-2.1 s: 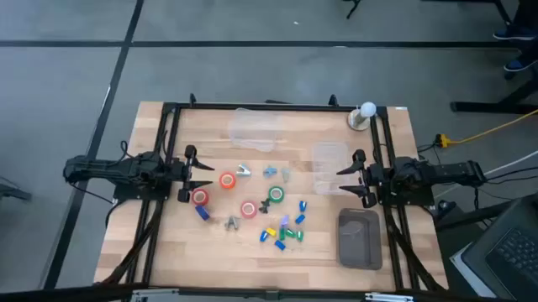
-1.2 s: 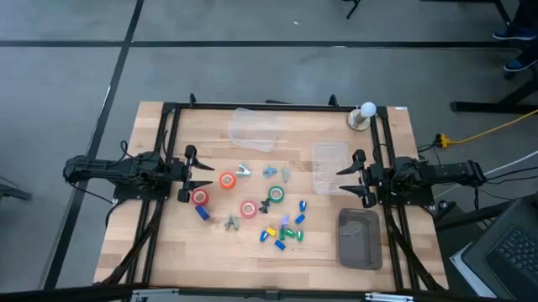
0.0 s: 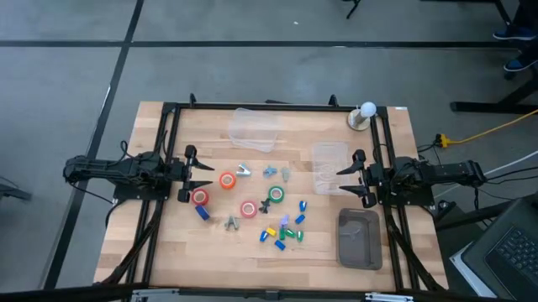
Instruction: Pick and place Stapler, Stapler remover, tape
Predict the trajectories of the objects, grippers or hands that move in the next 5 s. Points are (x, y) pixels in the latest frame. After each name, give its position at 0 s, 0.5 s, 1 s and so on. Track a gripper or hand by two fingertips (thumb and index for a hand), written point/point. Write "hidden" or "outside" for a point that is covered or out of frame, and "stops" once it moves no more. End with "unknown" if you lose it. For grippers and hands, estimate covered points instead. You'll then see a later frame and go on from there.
white and silver staple remover: (244, 170) (244, 170) (244, 170) (244, 170) (244, 170) (244, 170) (244, 170) (244, 171) (244, 172) (252, 161) (266, 142)
robot's left gripper: (215, 172)/(214, 183) (214, 168)/(212, 179) (214, 166)/(211, 174) (219, 166)/(218, 176) (235, 161)/(236, 171) (242, 172)/(241, 182) (240, 171)/(239, 181) (241, 177)/(240, 183) (240, 179)/(240, 180) (258, 174)/(258, 174) (270, 147)/(270, 147)

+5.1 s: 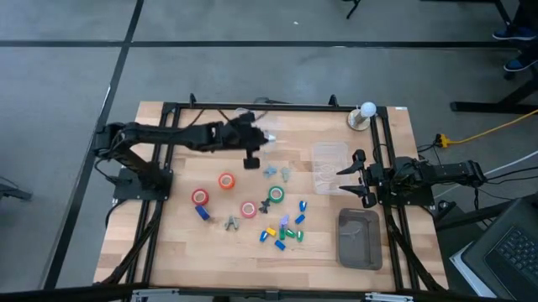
white and silver staple remover: (269, 138) (256, 131) (249, 127) (246, 127) stops
robot's left gripper: (267, 140)/(267, 140) (250, 130)/(250, 130) (248, 124)/(249, 126) (249, 121)/(252, 125) (247, 134)/(248, 140) (259, 157)/(258, 163) (271, 176)/(268, 181) (275, 175)/(272, 179) (273, 171)/(270, 174) (272, 171)/(272, 171) (274, 162)/(274, 163)

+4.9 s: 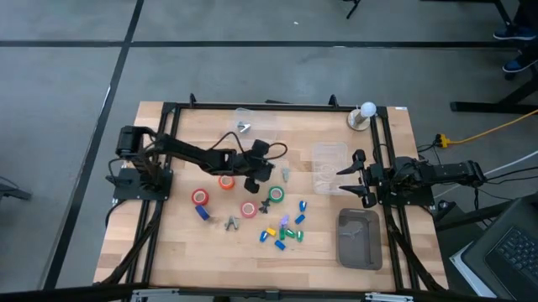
light blue staple remover: (272, 167) (268, 144) (258, 120) hidden hidden hidden hidden hidden hidden (249, 133) (249, 133)
robot's left gripper: (274, 165)/(274, 166) (269, 137)/(269, 137) (253, 110)/(253, 110) (249, 114)/(250, 115) (254, 124)/(254, 125) (261, 118)/(263, 123) (284, 140)/(284, 147) (285, 159)/(286, 165) (282, 175)/(283, 179) (279, 175)/(282, 177) (281, 171)/(283, 174)

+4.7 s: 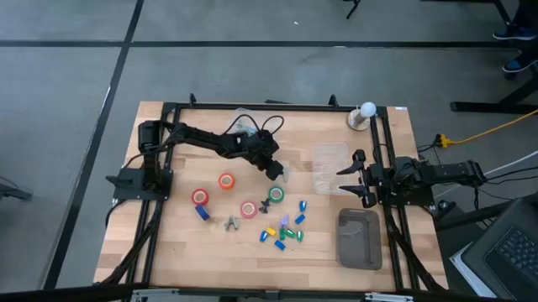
gray and silver staple remover: (285, 174) (285, 174) (285, 174) (287, 174) (287, 154) (287, 134) (279, 128) (269, 125) (266, 126) (267, 130) (267, 132)
robot's left gripper: (281, 171)/(283, 174) (281, 173)/(284, 175) (284, 172)/(285, 173) (286, 173)/(286, 173) (291, 169)/(291, 169) (286, 137)/(286, 137) (272, 125)/(272, 125) (262, 125)/(262, 125) (258, 125)/(258, 125) (256, 124)/(258, 128) (248, 103)/(250, 107)

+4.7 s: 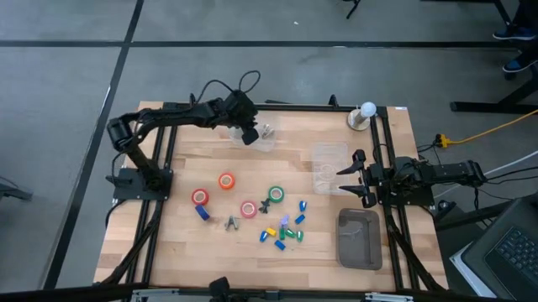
human hand: outside outside (358, 177)/(353, 174) (350, 165)/(347, 160) (327, 186)/(323, 178) outside outside outside outside outside outside
robot's left gripper: (255, 120)/(257, 123) (243, 96)/(245, 100) (236, 91)/(238, 95) (235, 90)/(237, 94) (246, 100)/(248, 104) (265, 137)/(265, 141) (265, 178)/(264, 182) (262, 198)/(259, 201) (264, 197)/(262, 200) (264, 204)/(261, 208) (265, 206)/(265, 207)

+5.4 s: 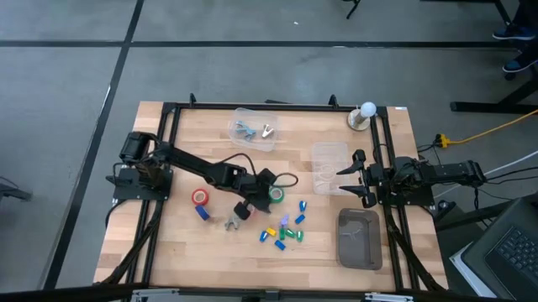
black staple remover: (267, 208) (278, 176) (279, 146) (270, 130) (262, 128) (260, 135) hidden (259, 137) stops
robot's left gripper: (269, 200)/(269, 200) (280, 167)/(280, 167) (274, 139)/(274, 139) (263, 123)/(263, 123) (256, 122)/(256, 122) (257, 122)/(257, 125) (262, 127)/(263, 131) (266, 140)/(267, 145) (267, 162)/(267, 167) (244, 198)/(242, 202) (223, 221)/(219, 224)

